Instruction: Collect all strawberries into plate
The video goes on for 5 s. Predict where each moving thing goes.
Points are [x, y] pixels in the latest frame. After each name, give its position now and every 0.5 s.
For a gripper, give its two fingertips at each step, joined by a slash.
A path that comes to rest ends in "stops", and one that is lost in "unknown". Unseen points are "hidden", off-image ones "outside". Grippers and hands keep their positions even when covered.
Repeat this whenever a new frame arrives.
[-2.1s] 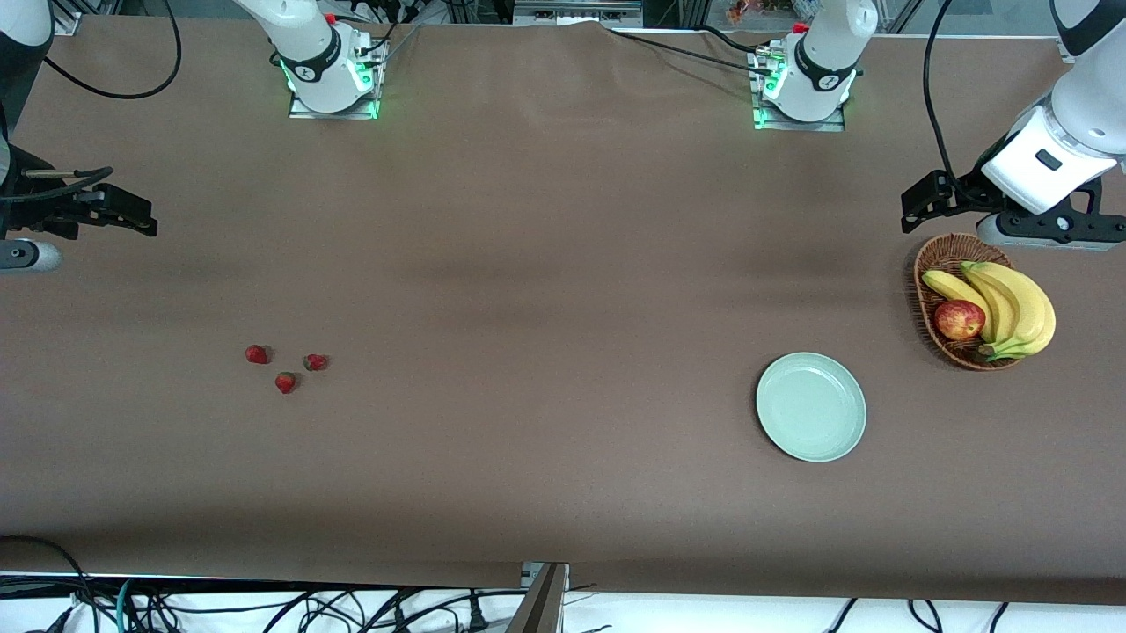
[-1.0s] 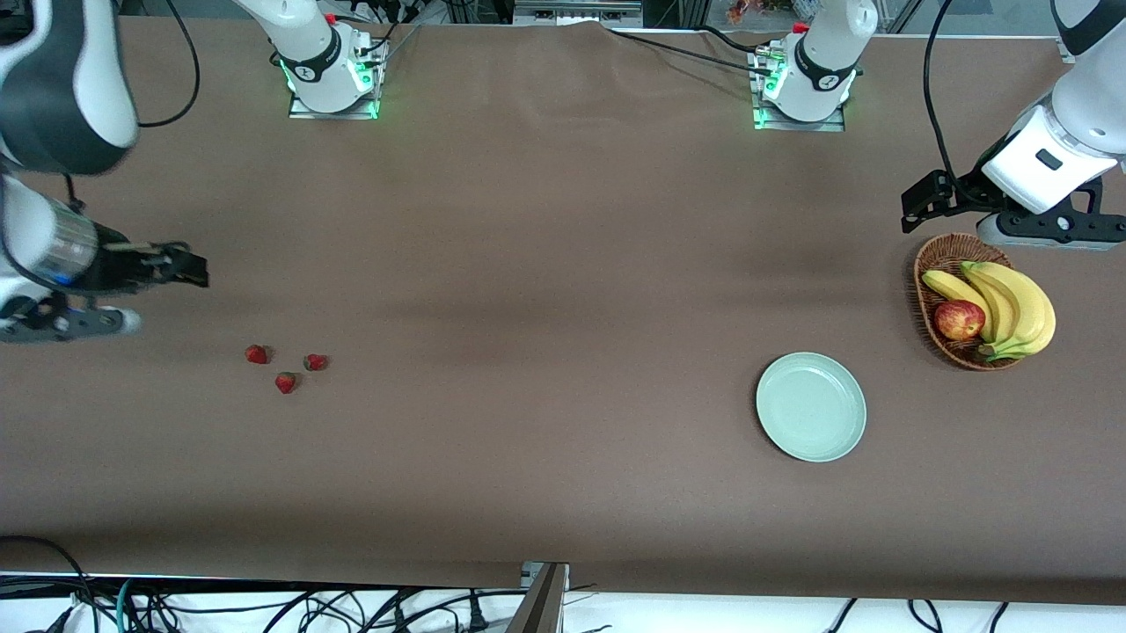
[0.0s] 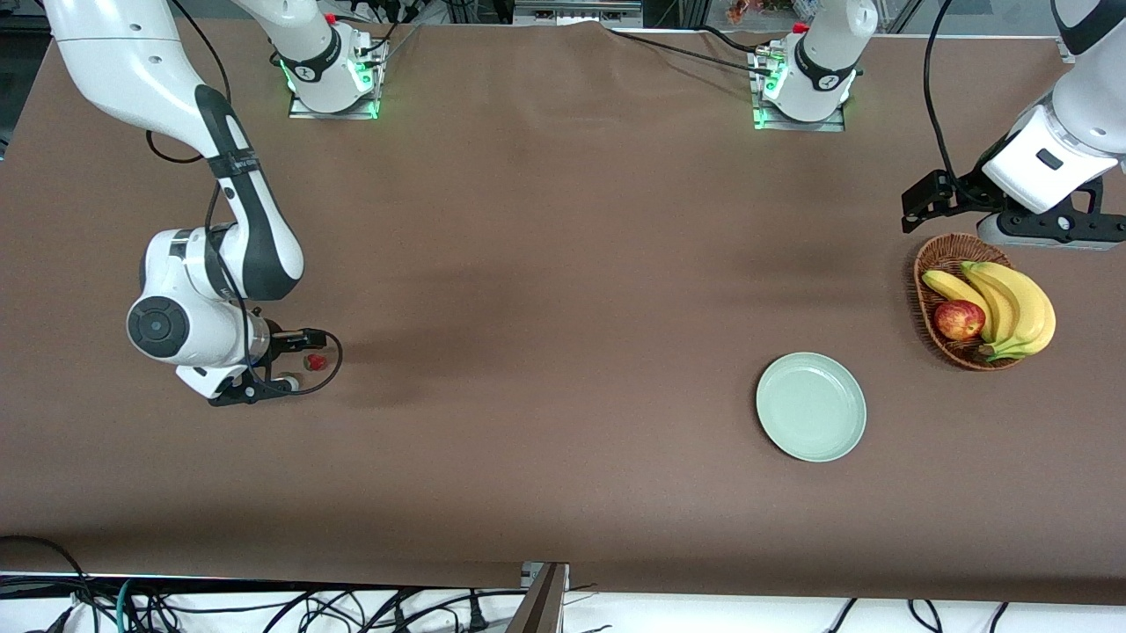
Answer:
red strawberry: [315, 362] [315, 362] [315, 362] hidden hidden hidden hidden hidden hidden hidden [602, 315]
robot's right gripper: [268, 351]/[316, 344] [280, 357]/[326, 351] [282, 363]/[327, 357] [296, 364]/[321, 361] [300, 366]/[322, 363] [319, 376]/[336, 374] [461, 356]/[478, 357] [567, 323]/[583, 326] [595, 317]/[611, 320] [574, 328]/[618, 338] [432, 373]/[482, 379]

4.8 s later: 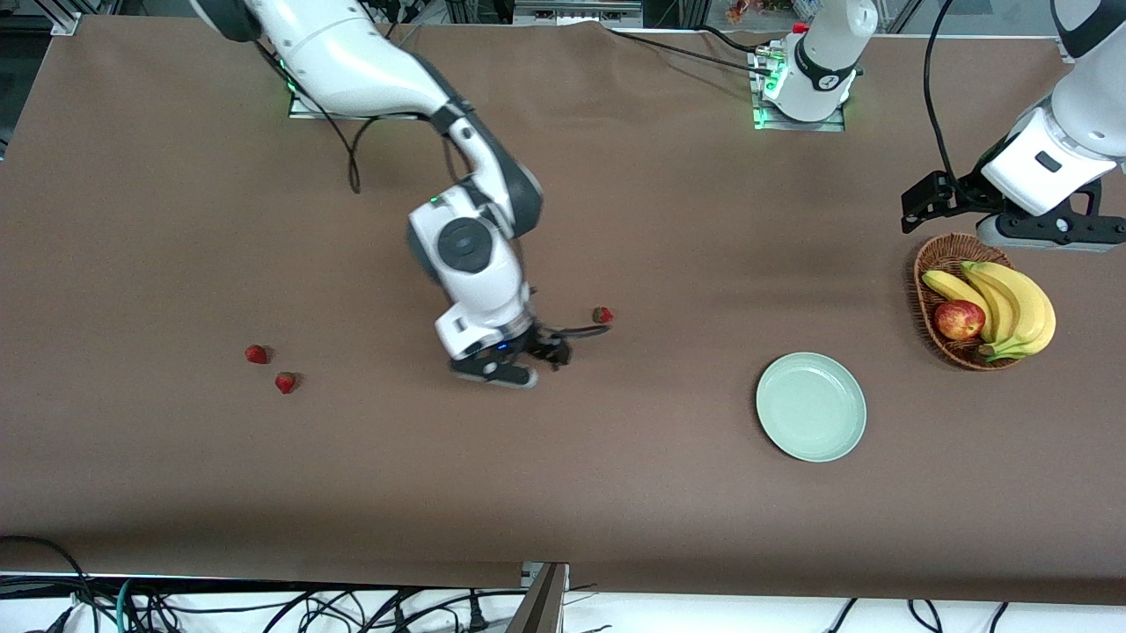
red strawberry: [285, 382] hidden [285, 382] [285, 382] [285, 382] [285, 382] [285, 382] [285, 387] [347, 399] [443, 375] [540, 345]
robot's left gripper: [905, 227]/[974, 232] [840, 243]/[901, 252] [686, 281]/[737, 289] [622, 324]/[668, 320] [578, 309]/[622, 305] [583, 310]/[613, 307] [594, 318]/[609, 317] [653, 324]/[669, 322] [782, 353]/[800, 356] [803, 366]/[822, 371] [787, 364]/[834, 378]
robot's right gripper: [508, 356]/[556, 365] [348, 381]/[400, 383] [261, 377]/[312, 378] [259, 374]/[307, 375] [264, 376]/[311, 377] [263, 377]/[308, 378] [265, 378]/[302, 379] [275, 380]/[291, 380] [338, 397]/[355, 398] [476, 360]/[492, 365] [569, 329]/[584, 334]

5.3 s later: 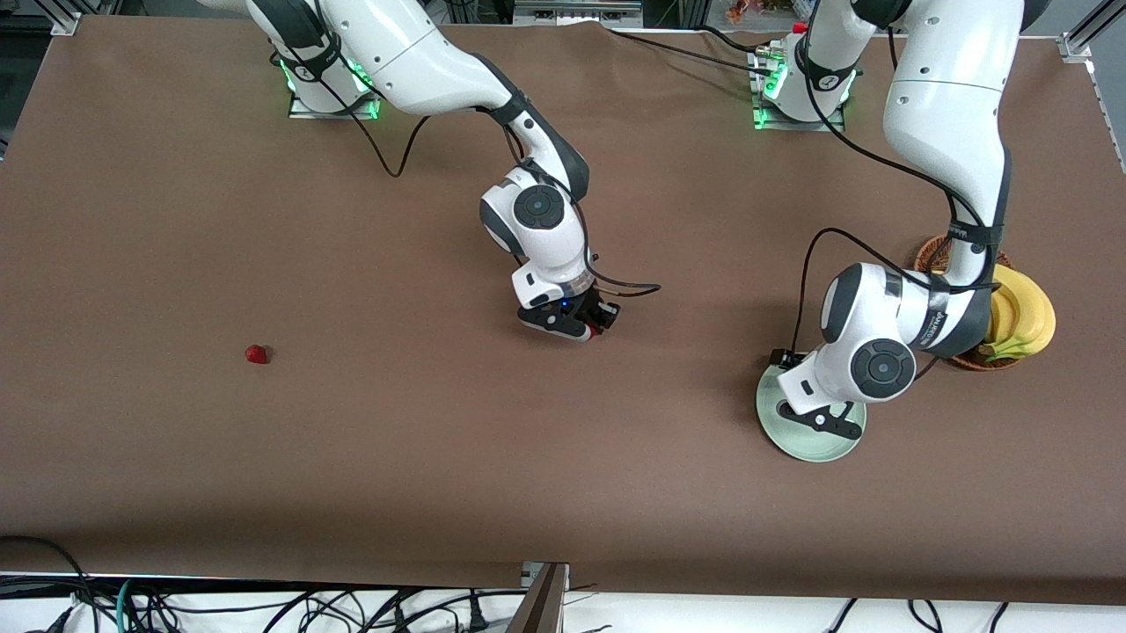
red strawberry: [257, 353] [257, 353] [257, 353] hidden hidden [257, 353] [257, 353] [270, 366] [359, 371] [489, 367] [526, 357]
robot's left gripper: [784, 363]/[832, 378] [775, 361]/[823, 377] [708, 352]/[756, 360] [598, 333]/[647, 337] [575, 330]/[621, 333] [572, 332]/[610, 334] [587, 339]/[603, 340] [674, 353]/[692, 355] [773, 376]/[790, 385] [791, 385]/[811, 403] [777, 375]/[813, 410]
robot's right gripper: [585, 326]/[600, 330] [566, 336]/[609, 347] [449, 377]/[500, 378] [287, 388]/[339, 379] [223, 377]/[271, 365] [229, 362]/[275, 350] [242, 355]/[272, 347] [252, 356]/[268, 352] [339, 379]/[354, 377] [491, 361]/[506, 365] [567, 339]/[581, 343]

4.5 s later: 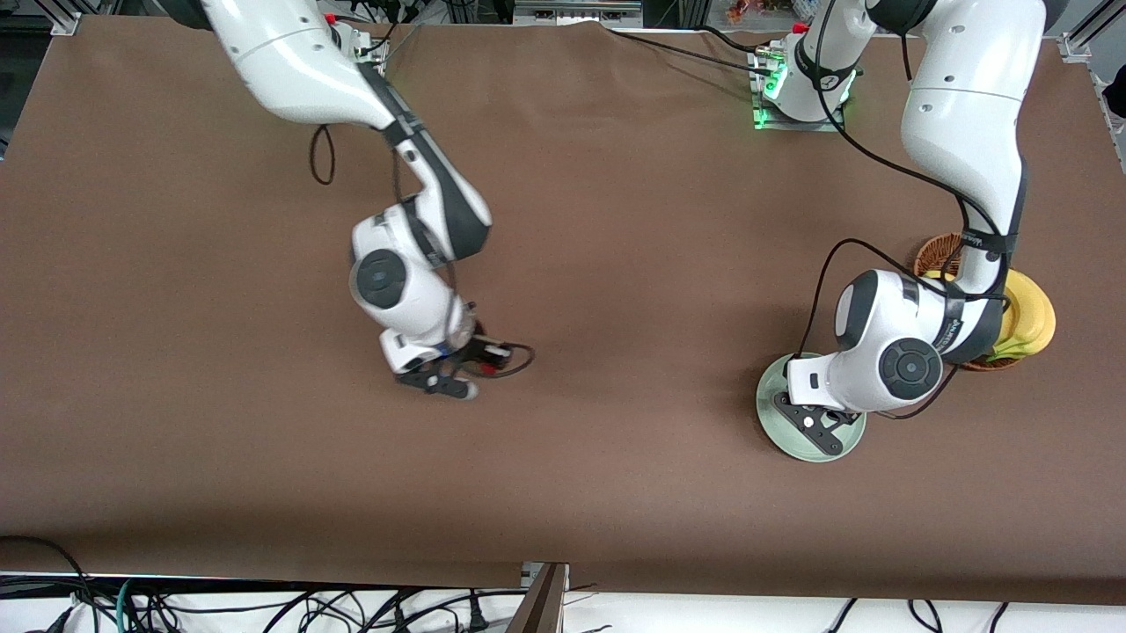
red strawberry: [487, 368] [525, 357] [563, 347] [583, 342] [579, 343] hidden hidden hidden hidden hidden hidden
robot's left gripper: [792, 385]/[811, 403] [777, 375]/[813, 410] [776, 374]/[813, 409] [718, 359]/[762, 382] [615, 340]/[663, 342] [558, 337]/[602, 327] [563, 344]/[599, 336] [572, 349]/[587, 346] [639, 356]/[656, 356] [757, 390]/[773, 400] [784, 396]/[808, 421]
robot's right gripper: [486, 361]/[501, 365] [566, 339]/[581, 343] [559, 339]/[595, 348] [450, 363]/[501, 370] [283, 366]/[339, 362] [125, 318]/[189, 316] [94, 256]/[163, 255] [64, 212]/[135, 211] [76, 220]/[146, 218] stops

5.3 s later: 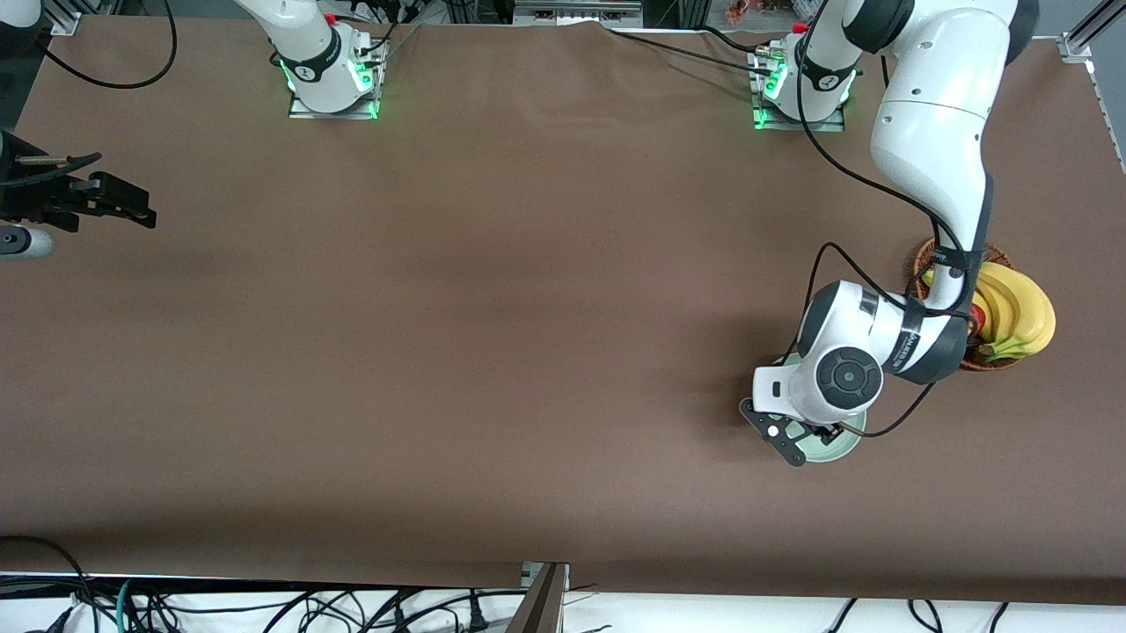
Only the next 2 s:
robot's left gripper: [775, 389]/[811, 427] [819, 350]/[868, 390] [879, 254]/[951, 280] [933, 217]/[1007, 206] [917, 218]/[986, 214]

